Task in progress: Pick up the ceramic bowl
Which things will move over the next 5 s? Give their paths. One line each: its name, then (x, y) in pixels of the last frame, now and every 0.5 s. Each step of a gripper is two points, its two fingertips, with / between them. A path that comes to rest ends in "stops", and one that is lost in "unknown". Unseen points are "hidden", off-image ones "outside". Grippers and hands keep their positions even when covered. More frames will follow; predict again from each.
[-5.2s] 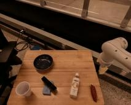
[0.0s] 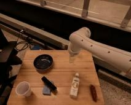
robot's right gripper: (69, 63)/(66, 52) (66, 61)/(63, 50) (60, 59)/(58, 49) (57, 59)/(55, 49) (57, 60)/(55, 50) (56, 65)/(54, 56) (56, 69)/(53, 60) (54, 69)/(51, 60) (53, 68)/(50, 61) (52, 68)/(50, 61) (51, 68)/(48, 60)

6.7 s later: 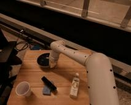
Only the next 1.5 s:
black ceramic bowl: (46, 61) (47, 59) (46, 58) (46, 57)
robot's right gripper: (51, 67)/(50, 66) (50, 65)/(50, 64) (50, 63)/(50, 62) (50, 61)/(50, 61)

